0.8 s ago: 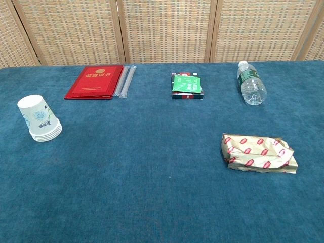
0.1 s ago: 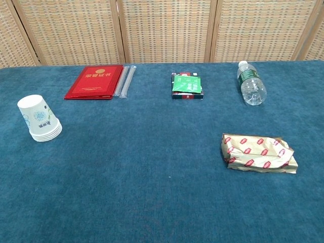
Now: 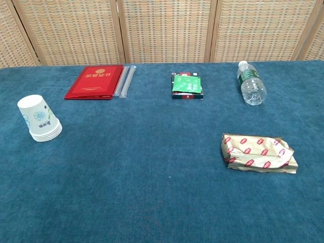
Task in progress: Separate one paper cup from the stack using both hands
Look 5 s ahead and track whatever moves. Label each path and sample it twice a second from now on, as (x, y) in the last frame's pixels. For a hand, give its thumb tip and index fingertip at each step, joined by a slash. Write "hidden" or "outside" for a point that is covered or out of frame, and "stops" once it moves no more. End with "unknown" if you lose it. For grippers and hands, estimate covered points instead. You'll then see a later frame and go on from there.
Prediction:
white paper cup with blue flowers: (38, 115) (38, 115) (38, 115) (40, 115) (43, 86) (90, 51) (154, 42) (180, 52) (192, 61) (194, 66) (196, 65)
stack of paper cups with green leaf print: (41, 120) (41, 120) (42, 119) (43, 119) (48, 92) (99, 55) (163, 46) (189, 55) (201, 64) (203, 69) (206, 65)
left robot hand: outside (15, 111)/(34, 80) (25, 115)/(40, 89) (29, 117)/(40, 97) (30, 90)/(35, 67) (76, 54)/(74, 34) (139, 42)/(134, 31) (166, 51)/(161, 44) (178, 60)/(172, 53) (181, 65)/(175, 58) (184, 68)/(177, 62)
right robot hand: outside outside outside outside outside outside (289, 75)/(265, 38) (246, 67)/(222, 33) (229, 68)/(204, 39) (222, 64)/(211, 43) (222, 59)/(211, 47)

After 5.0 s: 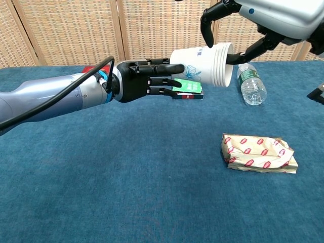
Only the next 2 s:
white paper cup with blue flowers: (196, 65) (196, 64) (181, 66) (140, 71) (80, 89)
stack of paper cups with green leaf print: (206, 65) (207, 63) (219, 65) (249, 72) (274, 96)
left robot hand: (184, 68)/(177, 62) (185, 72)/(178, 65) (169, 72)/(163, 64) (128, 75)/(126, 60) (68, 90)/(73, 71)
right robot hand: (222, 59)/(211, 47) (221, 58)/(212, 51) (237, 57)/(229, 50) (268, 62)/(260, 57) (288, 85)/(279, 84)

